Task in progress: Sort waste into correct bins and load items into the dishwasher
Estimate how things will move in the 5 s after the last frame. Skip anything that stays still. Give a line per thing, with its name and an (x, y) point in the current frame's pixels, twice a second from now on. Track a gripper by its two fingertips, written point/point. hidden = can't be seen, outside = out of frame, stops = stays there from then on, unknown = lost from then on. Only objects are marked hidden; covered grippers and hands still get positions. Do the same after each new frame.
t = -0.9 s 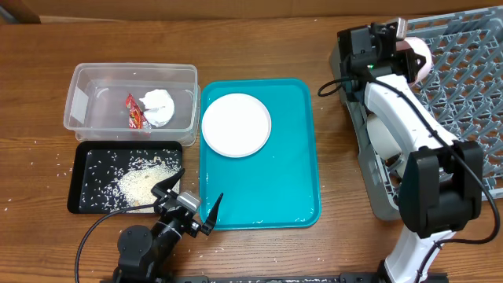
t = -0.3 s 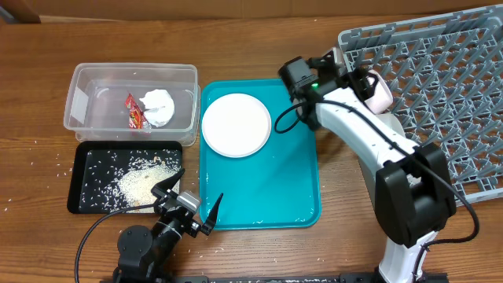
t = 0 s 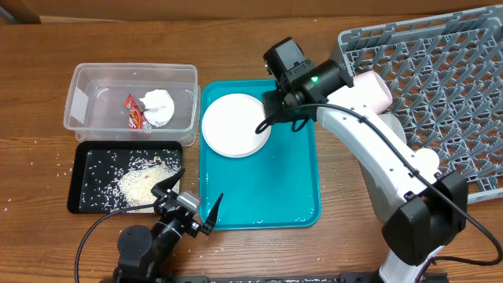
pale pink plate: (237, 125) (237, 125) (236, 124) (236, 124) (316, 99) (395, 75) (442, 63) (434, 94) (431, 101) stops
robot's right gripper: (270, 113)/(291, 109) (262, 139)/(276, 141) (265, 152)/(281, 155) (255, 127)/(272, 130) (283, 138)/(284, 138) (442, 73)/(443, 73) (460, 76)/(460, 76) (438, 64)/(467, 64) (314, 136)/(366, 122) (325, 168)/(375, 149) (353, 138)/(400, 123)

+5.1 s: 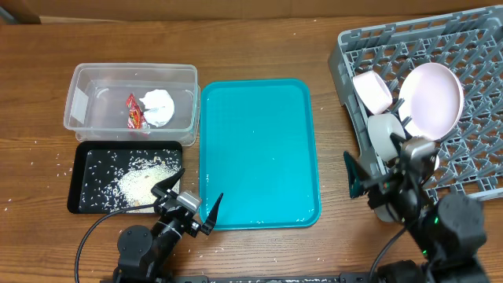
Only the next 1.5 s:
robot's right gripper: (345, 153)/(388, 136) (334, 175)/(372, 156) (326, 179)/(363, 159) (326, 179)/(363, 159)

